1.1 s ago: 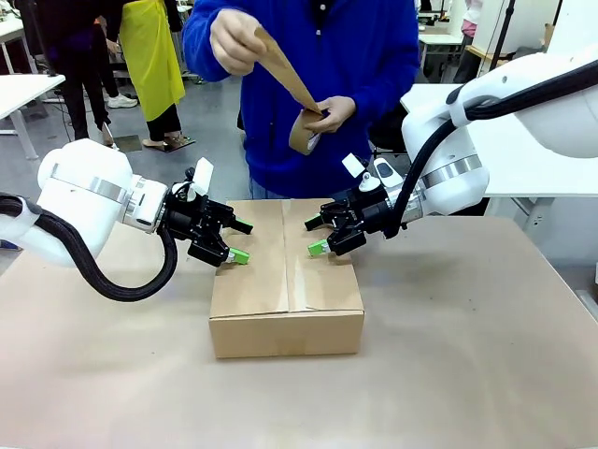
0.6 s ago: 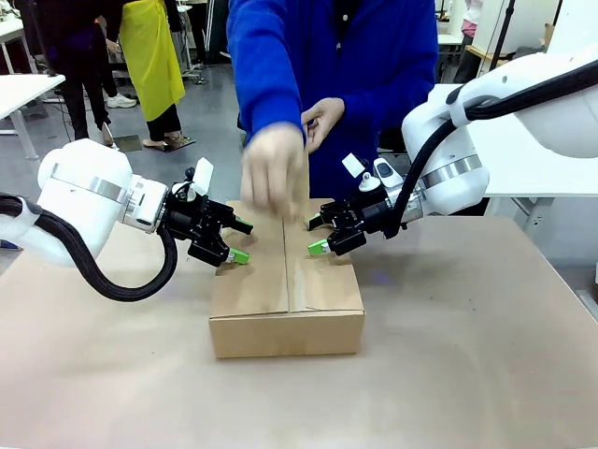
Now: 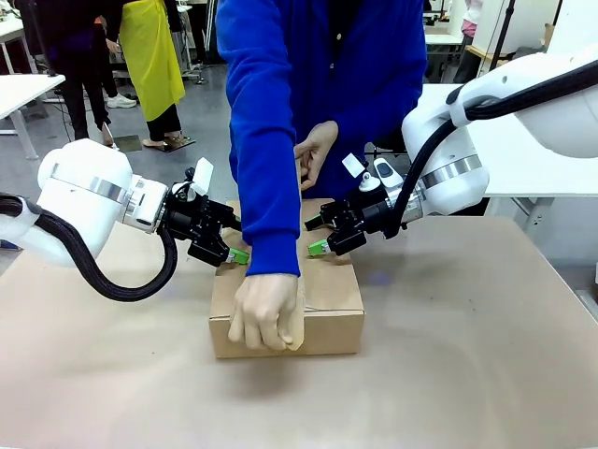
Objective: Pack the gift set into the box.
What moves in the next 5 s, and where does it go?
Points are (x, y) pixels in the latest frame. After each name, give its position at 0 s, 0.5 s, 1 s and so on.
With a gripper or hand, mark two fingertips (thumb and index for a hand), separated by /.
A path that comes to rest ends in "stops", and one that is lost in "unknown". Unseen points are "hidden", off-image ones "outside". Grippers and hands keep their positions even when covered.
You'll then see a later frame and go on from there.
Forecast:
brown tape strip: (294, 256) (292, 256) (291, 256) (289, 256) (288, 257) (288, 261) (288, 266) stops
brown tape roll: (289, 170) (287, 172) (286, 173) (285, 175) (285, 176) (285, 185) (287, 198) (304, 192) (335, 185) hidden hidden
hand on the left: (291, 340)/(282, 349) (301, 314)/(290, 337) (311, 287)/(297, 326) (321, 261)/(305, 314) (314, 223)/(299, 270) (310, 197)/(295, 237) (302, 180)/(293, 214) (293, 187)/(286, 206) (289, 190)/(284, 201) outside outside
hand on the right: (289, 155)/(298, 181) (286, 159)/(296, 182) (284, 163)/(294, 184) (281, 167)/(292, 185) (282, 169)/(293, 185) (287, 176)/(294, 189) (290, 186)/(294, 196) (302, 190)/(311, 198) (331, 180)/(335, 194) outside (367, 213)/(377, 215)
robot's left gripper: (248, 261)/(252, 230) (248, 261)/(252, 230) (248, 261)/(252, 230) (248, 261)/(252, 230) (248, 261)/(252, 231) (248, 262)/(252, 231) (248, 262)/(252, 231) (248, 261)/(252, 231) (248, 261)/(252, 231) (248, 261)/(252, 230) (187, 209)/(195, 165)
robot's right gripper: (305, 229)/(310, 249) (305, 229)/(310, 249) (305, 229)/(310, 249) (305, 229)/(310, 249) (305, 229)/(310, 249) (305, 229)/(310, 250) (305, 229)/(310, 250) (305, 229)/(310, 249) (305, 229)/(310, 249) (305, 229)/(310, 249) (346, 190)/(361, 224)

